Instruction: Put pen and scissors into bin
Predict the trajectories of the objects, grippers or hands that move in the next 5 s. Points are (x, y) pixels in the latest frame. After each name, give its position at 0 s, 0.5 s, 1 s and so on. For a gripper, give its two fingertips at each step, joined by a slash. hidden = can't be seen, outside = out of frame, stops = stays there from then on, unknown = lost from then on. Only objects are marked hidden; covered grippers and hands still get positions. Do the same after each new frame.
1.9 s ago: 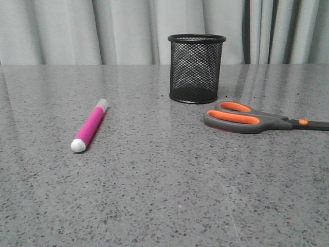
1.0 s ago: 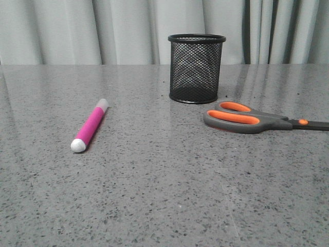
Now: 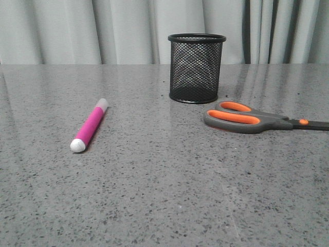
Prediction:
pink pen: (90, 125) (90, 125) (90, 125) (90, 125) (90, 125) (90, 125) (90, 125) (91, 123) (124, 90) (177, 37) (207, 13)
robot's left gripper: outside outside outside outside (32, 30)/(47, 23) (84, 99)/(101, 104) (86, 116)/(103, 122) (98, 122)/(105, 124) (128, 38)/(134, 39) outside (210, 14)/(216, 14)

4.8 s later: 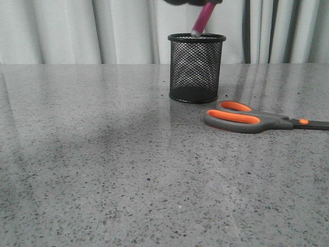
pink pen: (209, 5) (202, 26) (196, 46) (192, 59) (192, 59) (192, 59) (192, 59) (191, 58) (191, 58) (197, 59) (200, 60)
grey and orange scissors: (268, 120) (268, 120) (268, 120) (268, 120) (268, 120) (268, 120) (268, 120) (260, 91) (246, 44) hidden hidden
robot's left gripper: outside (204, 17)/(219, 20) outside outside outside stops
robot's right gripper: outside outside outside outside (321, 95)/(327, 82) (293, 129)/(292, 113) (285, 138)/(281, 121) (283, 135)/(281, 127) (251, 77)/(254, 73) outside outside

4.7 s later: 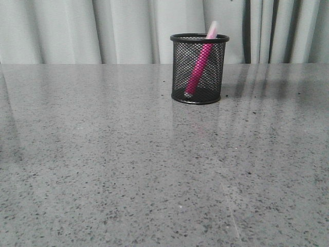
pink pen: (201, 60) (200, 60) (199, 60) (197, 60) (197, 60) (193, 59) stops
grey and orange scissors: hidden hidden hidden (188, 26) (189, 32) (185, 40) (183, 43) stops
robot's right gripper: outside outside (186, 16)/(194, 17) (185, 22)/(193, 23) (185, 28)/(193, 27) (180, 26)/(192, 26) outside outside stops

